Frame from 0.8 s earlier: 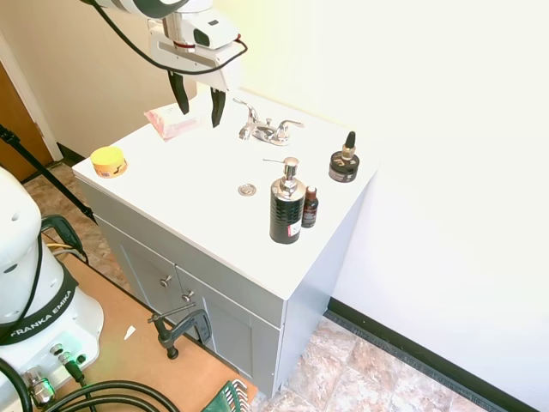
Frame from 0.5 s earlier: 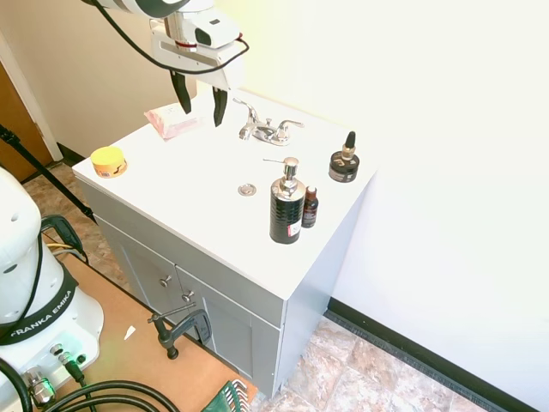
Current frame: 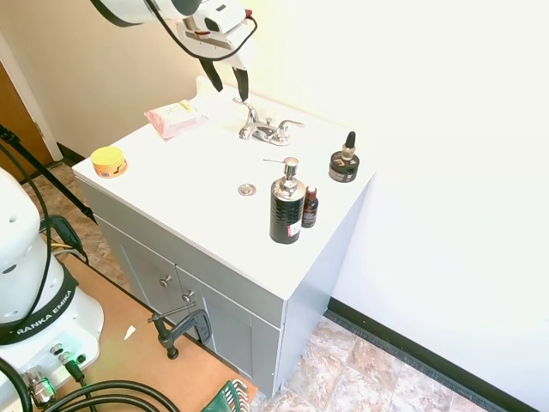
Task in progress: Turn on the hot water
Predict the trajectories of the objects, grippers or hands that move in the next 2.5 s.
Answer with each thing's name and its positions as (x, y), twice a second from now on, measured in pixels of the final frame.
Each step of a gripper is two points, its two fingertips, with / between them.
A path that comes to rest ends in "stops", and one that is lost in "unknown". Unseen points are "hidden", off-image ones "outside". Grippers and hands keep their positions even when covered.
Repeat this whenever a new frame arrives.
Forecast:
robot gripper with black fingers: (220, 91)/(244, 101) (232, 94)/(254, 101) (237, 96)/(258, 102) (238, 101)/(260, 107) (240, 108)/(261, 113) (242, 113)/(264, 118)

